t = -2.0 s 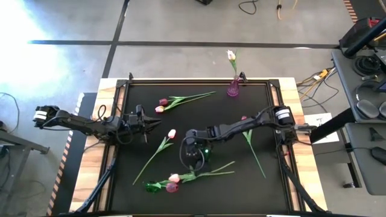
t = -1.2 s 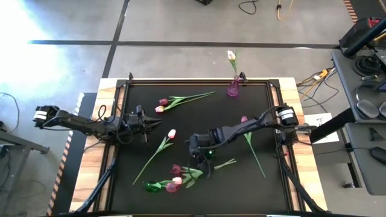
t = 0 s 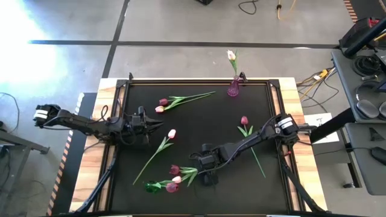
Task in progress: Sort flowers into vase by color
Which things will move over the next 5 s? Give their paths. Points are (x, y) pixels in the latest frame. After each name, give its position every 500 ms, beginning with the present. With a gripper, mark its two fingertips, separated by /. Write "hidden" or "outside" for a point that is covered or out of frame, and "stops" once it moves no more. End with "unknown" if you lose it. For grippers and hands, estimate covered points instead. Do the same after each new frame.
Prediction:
dark red tulip: (199, 172) (198, 169) (198, 168) (198, 168) (198, 168) (198, 166) (200, 155) (209, 121) (231, 88) (240, 74) (238, 69)
pale pink tulip: (201, 170) (195, 159) (201, 152) stops
right gripper: (202, 171)/(201, 168) (196, 162)/(196, 159) (197, 153)/(197, 150) (196, 159)/(197, 153) (195, 165)/(197, 157) (191, 168)/(193, 160) (192, 158)/(192, 155) (203, 122)/(204, 120) (228, 85)/(229, 83) (238, 66)/(240, 65) (236, 61)/(238, 60)

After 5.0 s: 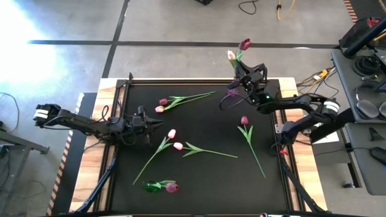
dark red tulip: (238, 69) (237, 70) (239, 69) (237, 67) (243, 61) (248, 62) (243, 66) (239, 66) stops
purple glass vase: (233, 88) (233, 88) (235, 88) (238, 88) stops
pink and white tulip: (233, 69) (233, 69) (235, 69) (240, 68) (243, 68) (243, 69) (242, 71) stops
left gripper: (163, 122)/(163, 124) (163, 122)/(163, 124) (163, 122)/(163, 124) (163, 122)/(163, 124) (163, 122)/(163, 123) (164, 121)/(164, 123) (164, 120)/(164, 122) (165, 120)/(165, 122) (164, 105)/(164, 111) (169, 99)/(166, 108) (171, 98)/(169, 106)
right gripper: (236, 61)/(238, 60) (233, 63)/(235, 61) (238, 61)/(239, 60) (235, 61)/(236, 60) (243, 56)/(245, 55) (247, 56)/(252, 55) (242, 61)/(254, 57) (241, 71)/(252, 65) (235, 86)/(241, 81) (230, 94)/(232, 91) (229, 95)/(230, 93)

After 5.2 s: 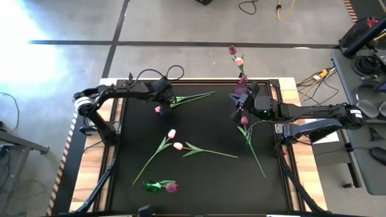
dark red tulip: (185, 98) (182, 95) (175, 90) (165, 80) (174, 83) (188, 92) (186, 99) (188, 95) (189, 97) (191, 100) (192, 102)
left gripper: (171, 97)/(169, 105) (170, 98)/(169, 101) (165, 97)/(164, 99) (157, 93)/(155, 96) (159, 100)/(158, 102) (173, 110)/(171, 112) (174, 115)/(172, 118) (173, 113)/(171, 115) (173, 114)/(172, 117) (174, 116)/(173, 119) (177, 111)/(171, 122)
right gripper: (229, 95)/(230, 93) (229, 95)/(230, 93) (229, 95)/(230, 94) (226, 98)/(227, 96) (214, 104)/(217, 101) (195, 103)/(203, 99) (186, 101)/(195, 96) (187, 102)/(197, 98) (187, 101)/(194, 98) (188, 99)/(191, 98) (189, 99)/(191, 98)

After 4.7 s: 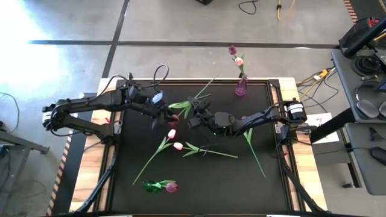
dark red tulip: (191, 101) (193, 102) (198, 101) (199, 101) (198, 103) (196, 104) (193, 106) (179, 106) (165, 107) (162, 126) (162, 139)
left gripper: (175, 117)/(173, 119) (174, 109)/(170, 121) (170, 108)/(168, 120) (175, 108)/(173, 121) (183, 109)/(182, 119) (190, 109)/(189, 115) (192, 110)/(192, 113) (178, 113)/(178, 115) (163, 115)/(163, 117) (158, 132)/(158, 134) (159, 141)/(159, 143)
right gripper: (188, 99)/(190, 98) (190, 99)/(192, 98) (196, 99)/(197, 98) (197, 102)/(198, 101) (195, 106)/(195, 104) (193, 109)/(194, 106) (192, 111)/(193, 108) (192, 111)/(193, 106) (191, 110)/(193, 104) (184, 130)/(184, 127) (174, 137)/(174, 135)

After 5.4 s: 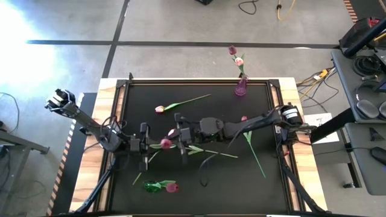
dark red tulip: (162, 148) (149, 152) (145, 161) (144, 172) (147, 179) (150, 180) (149, 181) (148, 179) (149, 180) stops
left gripper: (162, 146)/(162, 148) (147, 156)/(147, 157) (143, 168)/(143, 169) (144, 180)/(144, 181) (147, 182)/(146, 184) (150, 183)/(150, 185) (149, 179)/(147, 189) (147, 176)/(145, 190) (144, 172)/(143, 185) (142, 166)/(141, 177) (142, 155)/(142, 159)
right gripper: (166, 139)/(165, 137) (175, 134)/(175, 132) (181, 130)/(181, 128) (185, 127)/(185, 125) (185, 127)/(185, 125) (185, 127)/(185, 125) (185, 127)/(185, 125) (185, 127)/(185, 125) (185, 127)/(185, 125) (186, 129)/(186, 127) (193, 136)/(193, 134)

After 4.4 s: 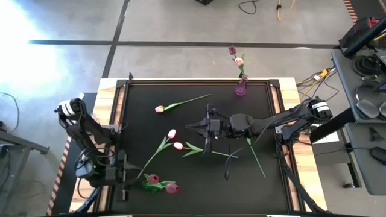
pale pink tulip: (203, 151) (203, 151) (203, 151) (203, 151) (203, 151) (203, 151) (205, 145) (206, 139) (211, 129) (231, 105) (251, 81)
left gripper: (142, 169)/(141, 180) (142, 157)/(141, 163) (144, 149)/(144, 151) (150, 147)/(150, 149) (154, 143)/(154, 145) (158, 135)/(158, 137) stops
right gripper: (185, 127)/(185, 125) (191, 134)/(191, 132) (195, 141)/(195, 137) (195, 146)/(195, 137) (195, 149)/(195, 140) (195, 153)/(195, 145) (194, 146)/(194, 141) (193, 138)/(193, 134) (197, 126)/(198, 123) (225, 97)/(226, 96) (252, 69)/(254, 68)

